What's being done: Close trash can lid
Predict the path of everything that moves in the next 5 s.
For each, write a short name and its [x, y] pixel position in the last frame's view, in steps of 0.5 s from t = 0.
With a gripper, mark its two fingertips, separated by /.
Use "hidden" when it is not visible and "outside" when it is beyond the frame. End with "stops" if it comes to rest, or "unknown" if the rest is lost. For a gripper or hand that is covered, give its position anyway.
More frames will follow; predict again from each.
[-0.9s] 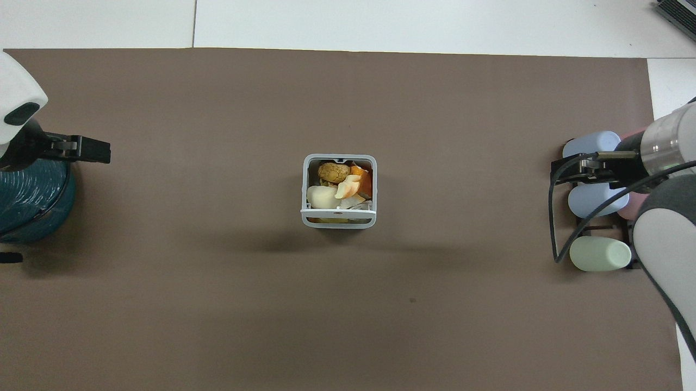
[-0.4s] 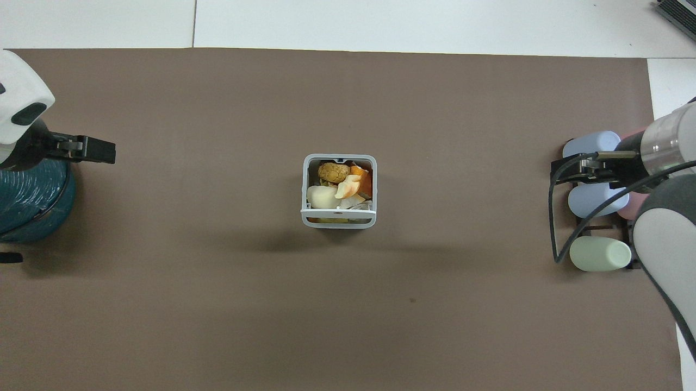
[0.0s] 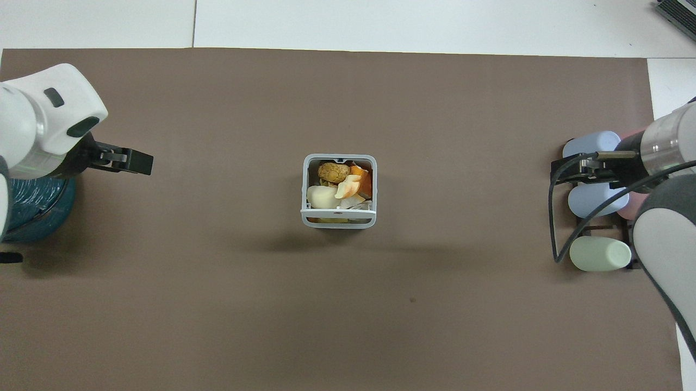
white trash can lid: [339, 216] [339, 216] [339, 216] [339, 216] [339, 215] [339, 202] [339, 193] stops
robot's left gripper: [145, 165]/[90, 157] [214, 201]/[199, 199] [254, 239]/[248, 238] [311, 258]/[304, 258] [337, 231]/[332, 231] [346, 185]/[343, 186] [349, 168]/[347, 169] [352, 165]/[350, 166] [352, 165]/[350, 166] [330, 141]/[326, 142] [218, 130]/[212, 132]

